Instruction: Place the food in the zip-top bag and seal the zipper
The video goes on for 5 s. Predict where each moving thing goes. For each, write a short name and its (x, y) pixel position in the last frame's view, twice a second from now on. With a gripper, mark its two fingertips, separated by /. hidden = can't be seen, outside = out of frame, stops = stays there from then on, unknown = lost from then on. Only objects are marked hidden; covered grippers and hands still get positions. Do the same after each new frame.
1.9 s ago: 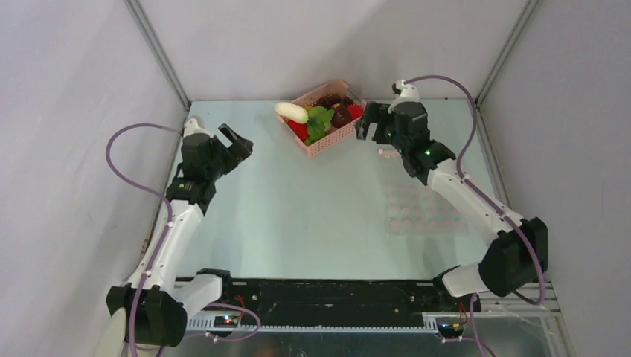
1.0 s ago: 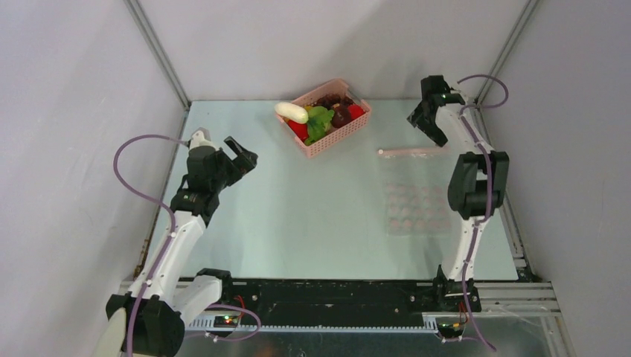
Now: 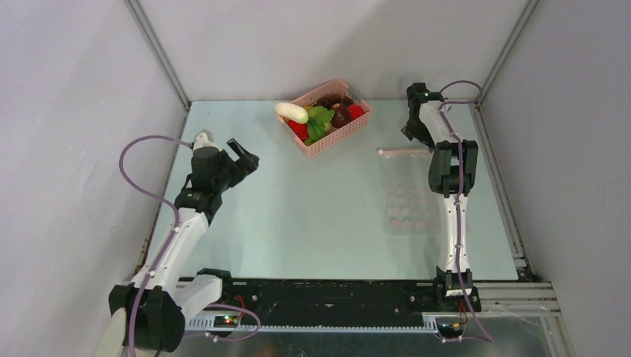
clear zip-top bag: (422, 191) (421, 192) (430, 191) (396, 188) (365, 189) (344, 192) (326, 193) (301, 181) (272, 176) (268, 191) (270, 194)
left gripper: (231, 141)/(258, 160) (231, 142)/(258, 161) (229, 142)/(258, 160) (251, 145)/(282, 165) (268, 151)/(298, 174) (280, 159)/(307, 183) (294, 176)/(309, 190) (275, 179)/(279, 184) (247, 176)/(249, 181) (274, 177)/(275, 182) (288, 175)/(290, 179)
right gripper: (402, 131)/(430, 148) (402, 140)/(424, 153) (404, 149)/(414, 155) (367, 163)/(371, 167) (341, 174)/(344, 179) (326, 183)/(329, 188) (315, 186)/(318, 191) (320, 177)/(323, 181) (304, 169)/(307, 173) (307, 178)/(311, 186) (314, 181)/(328, 186)

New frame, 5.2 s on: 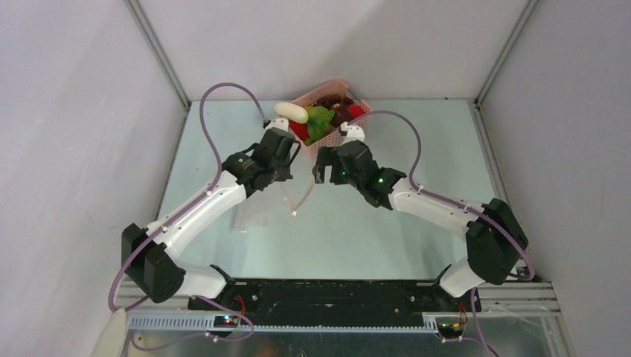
clear zip-top bag: (270, 193) (253, 189) (253, 189) (254, 189) (255, 189) (255, 189) (256, 189) (255, 196) (257, 200) stops
pink plastic basket: (324, 118) (324, 118) (324, 118) (324, 118) (324, 118) (324, 120) (331, 134) (353, 174) (365, 196) stops
white radish with green leaves: (305, 118) (305, 118) (305, 118) (305, 118) (305, 118) (305, 121) (311, 135) (330, 174) (338, 198) stops
dark purple round fruit: (340, 117) hidden hidden (340, 117) (340, 117) (341, 121) (348, 136) (370, 181) (381, 205) (381, 205) hidden
light green cabbage: (319, 116) (319, 116) (319, 116) (319, 116) (319, 116) (320, 119) (326, 133) (347, 173) (358, 196) stops
red bell pepper: (299, 128) (299, 128) (299, 128) (299, 128) (299, 128) (299, 131) (304, 144) (321, 181) (330, 202) stops
yellow oblong vegetable: (309, 110) (309, 110) (309, 110) (309, 110) (309, 110) (308, 113) (313, 125) (334, 161) (341, 183) (341, 183) hidden
small green cucumber: (314, 139) (314, 139) (314, 139) (314, 139) (314, 139) (314, 142) (320, 156) (336, 198) (345, 223) stops
dark grape bunch: (334, 102) (334, 102) (334, 102) (334, 102) (334, 102) (335, 104) (342, 118) (367, 158) (381, 181) stops
red tomato: (355, 111) hidden hidden (355, 111) (355, 111) (355, 115) (363, 130) (387, 175) (399, 202) (399, 202) hidden
left gripper: (288, 174)/(290, 178) (266, 168)/(268, 173) (269, 168)/(271, 172) (271, 167)/(273, 171) (273, 167)/(276, 171) (273, 167)/(276, 171) (272, 167)/(275, 171) (272, 179)/(274, 183) (275, 185)/(277, 189) stops
right gripper: (315, 180)/(333, 183) (320, 132)/(336, 139) (326, 124)/(339, 130) (350, 116)/(364, 124) (356, 110)/(366, 117) (363, 113)/(369, 118) (374, 129)/(378, 133) (396, 176)/(399, 180) (397, 200)/(405, 205) (363, 204)/(381, 209) (331, 211)/(346, 214)

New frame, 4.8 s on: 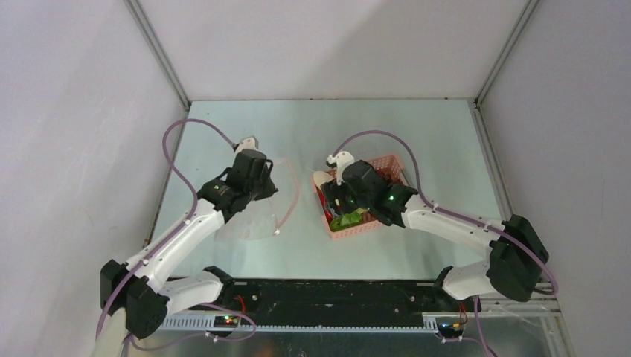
clear zip-top bag: (258, 201) (262, 201) (266, 202) (270, 202) (280, 202) (294, 206) (298, 210) (297, 216) (295, 212) (294, 208) (293, 206)
white radish with green leaves: (338, 198) (341, 197) (343, 195) (346, 193) (335, 224) (330, 218) (324, 203) (305, 215) (294, 217) (292, 215) (290, 214)
left gripper: (275, 187)/(277, 191) (279, 188)/(281, 192) (283, 189)/(285, 193) (287, 189)/(289, 194) (297, 195)/(299, 199) (307, 201)/(308, 205) (312, 203)/(312, 208) (313, 199)/(312, 205) (304, 194)/(304, 200) (300, 192)/(301, 197) (299, 191)/(300, 195)
right gripper: (328, 211)/(344, 214) (336, 210)/(350, 215) (344, 209)/(355, 217) (352, 208)/(361, 218) (341, 237)/(359, 239) (330, 223)/(345, 224) (321, 200)/(333, 203) (316, 190)/(333, 196) (330, 181)/(357, 195) (344, 187)/(372, 199) (355, 201)/(380, 205)

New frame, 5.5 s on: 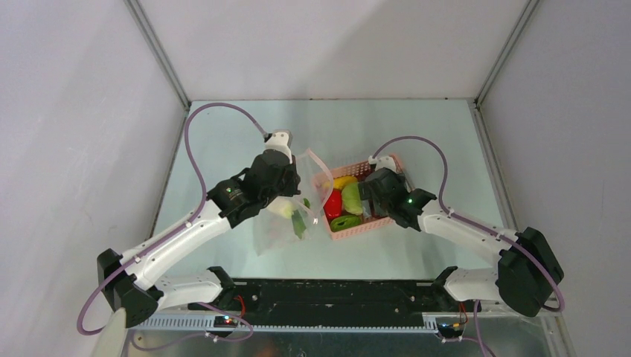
white radish with green leaves: (289, 213) (290, 214) (290, 214) (288, 217) (284, 227) stops
dark purple round fruit: (381, 205) (371, 194) (353, 185) (324, 179) (311, 182) (291, 201) (274, 210) (275, 206) stops
light green cabbage: (356, 200) (356, 200) (356, 200) (356, 200) (356, 200) (356, 200) (357, 200) (358, 200) (358, 200) (360, 200) (366, 185)
left gripper: (298, 189)/(300, 193) (299, 190)/(301, 194) (300, 191)/(301, 196) (298, 189)/(298, 196) (294, 187)/(294, 192) (291, 184)/(291, 189) (285, 181)/(284, 186) stops
right gripper: (365, 213)/(386, 211) (359, 201)/(380, 210) (345, 190)/(366, 208) (316, 184)/(336, 200) (303, 185)/(319, 202) (300, 189)/(316, 208) (322, 182)/(348, 201) (341, 195)/(365, 202) (344, 203)/(366, 206) (350, 202)/(370, 207) (362, 184)/(374, 198)

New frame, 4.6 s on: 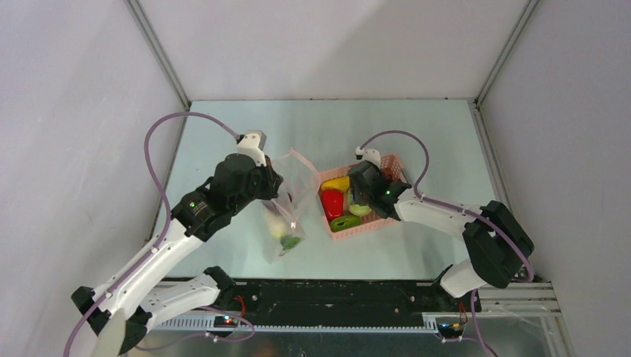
light green cabbage: (360, 200) (368, 183) (336, 167) (312, 174) (300, 180) (301, 196) (287, 210) stops
right gripper: (351, 202)/(371, 207) (364, 181)/(375, 196) (335, 168)/(356, 192) (308, 173)/(329, 196) (294, 180)/(309, 200) (288, 187)/(306, 206) (301, 180)/(321, 204) (339, 186)/(361, 195) (331, 195)/(350, 200) (326, 192)/(343, 204) (326, 193)/(344, 206)

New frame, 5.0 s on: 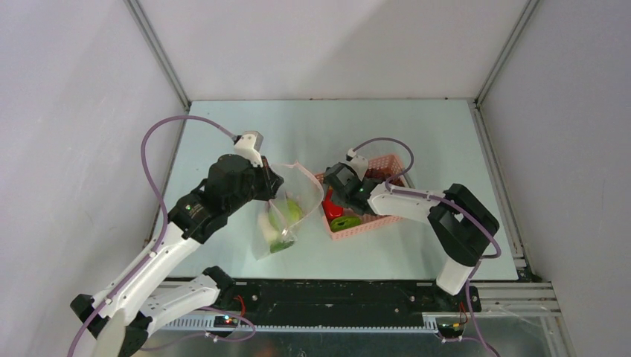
clear zip-top bag: (286, 208) (286, 208) (286, 209) (286, 209) (285, 209) (285, 210) (282, 208) (275, 204) stops
white radish with green leaves: (274, 232) (274, 232) (274, 232) (274, 232) (274, 232) (273, 232) (271, 230) (261, 225) stops
light green cabbage: (286, 213) (286, 213) (287, 214) (287, 214) (286, 214) (284, 214) (280, 212) (270, 207) stops
red bell pepper: (333, 203) (337, 203) (345, 185) (327, 169) (304, 185) (301, 197) (295, 203) (286, 203) stops
left gripper: (284, 178)/(283, 183) (284, 178)/(283, 183) (285, 179)/(284, 184) (286, 179)/(285, 184) (284, 179)/(283, 184) (282, 179)/(281, 184) (276, 178)/(275, 183) (265, 178)/(264, 182) stops
right gripper: (326, 193)/(344, 206) (328, 194)/(346, 207) (333, 181)/(351, 194) (319, 168)/(337, 191) (298, 182)/(320, 204) (297, 184)/(319, 206) (309, 177)/(326, 199) (341, 176)/(359, 190) (331, 188)/(346, 196) (327, 189)/(341, 198) (328, 188)/(340, 197)

